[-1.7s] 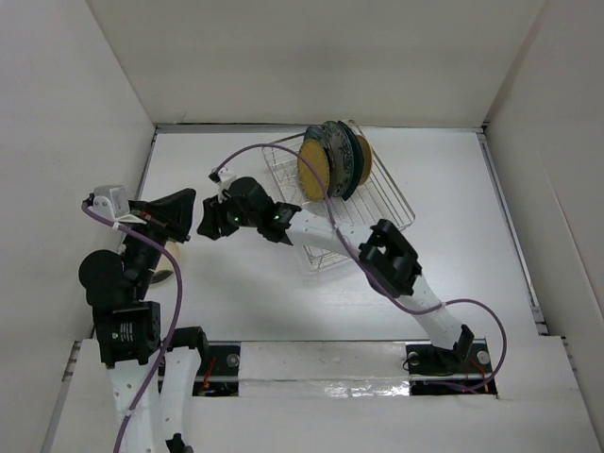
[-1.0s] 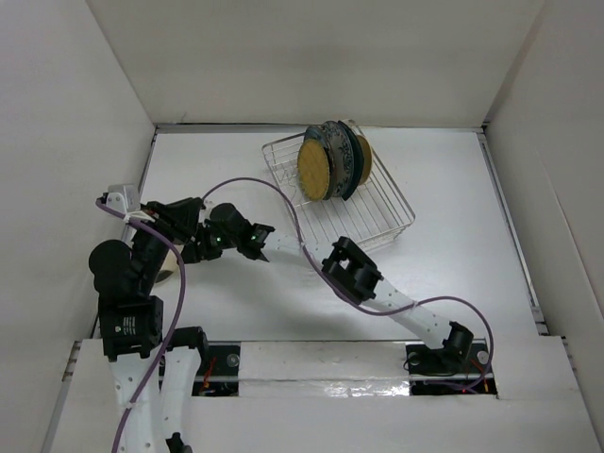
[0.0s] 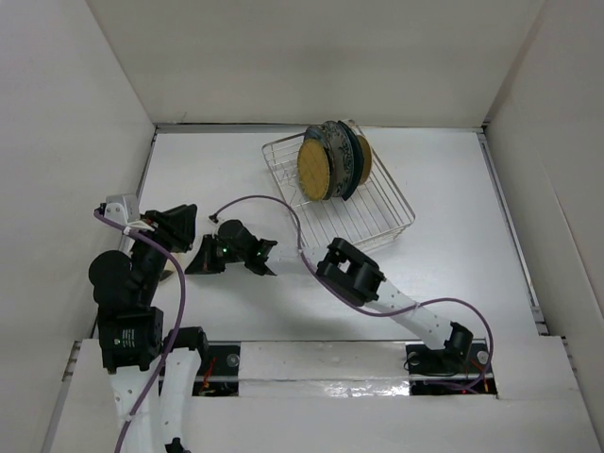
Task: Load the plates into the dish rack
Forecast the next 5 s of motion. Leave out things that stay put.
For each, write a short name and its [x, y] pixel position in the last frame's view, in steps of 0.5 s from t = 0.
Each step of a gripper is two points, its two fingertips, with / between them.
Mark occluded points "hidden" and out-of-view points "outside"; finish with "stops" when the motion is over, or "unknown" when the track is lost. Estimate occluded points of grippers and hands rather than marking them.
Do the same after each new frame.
small cream plate with dark patch: [160, 260] [160, 260] [162, 257] [167, 249] [174, 241] [202, 226] [202, 226] [202, 227] [200, 233] [202, 237] [243, 163]
robot's left gripper: [186, 204]/[194, 203] [158, 204]/[172, 195] [155, 221]/[157, 219] [155, 248]/[156, 246] [184, 231]/[185, 230] [207, 236]/[209, 235] [197, 217]/[202, 214] [193, 201]/[203, 197] [198, 203]/[209, 200] [193, 203]/[205, 201] [186, 201]/[215, 197]
robot's right gripper: [185, 274]/[185, 274] [189, 251]/[189, 251] [213, 233]/[213, 233] [219, 225]/[219, 225] [220, 222]/[221, 221] [236, 209]/[237, 209] [222, 220]/[233, 216] [220, 221]/[228, 220] [219, 220]/[224, 220] [220, 233]/[220, 233] [278, 150]/[278, 150]

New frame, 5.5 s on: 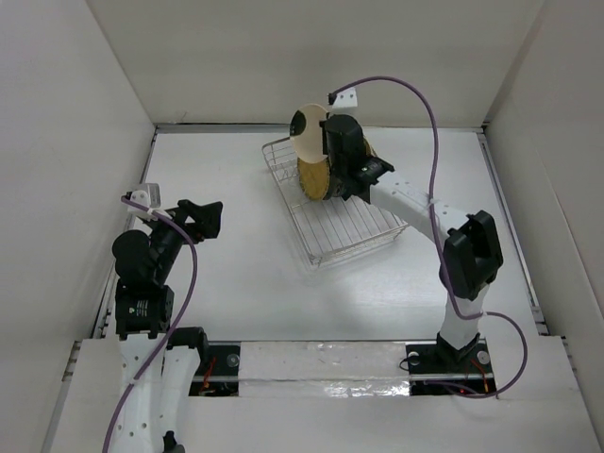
small cream plate with dark patch: [310, 133] hidden hidden hidden hidden hidden hidden hidden hidden hidden [294, 178]
robot's right gripper: [336, 129]/[336, 129] [327, 140]/[327, 140] [314, 148]/[314, 148] [305, 154]/[305, 154] [331, 139]/[331, 139] [331, 125]/[331, 125] [306, 151]/[306, 151] [315, 151]/[315, 151] [316, 158]/[316, 158] [296, 172]/[321, 162] [364, 148]/[394, 148]

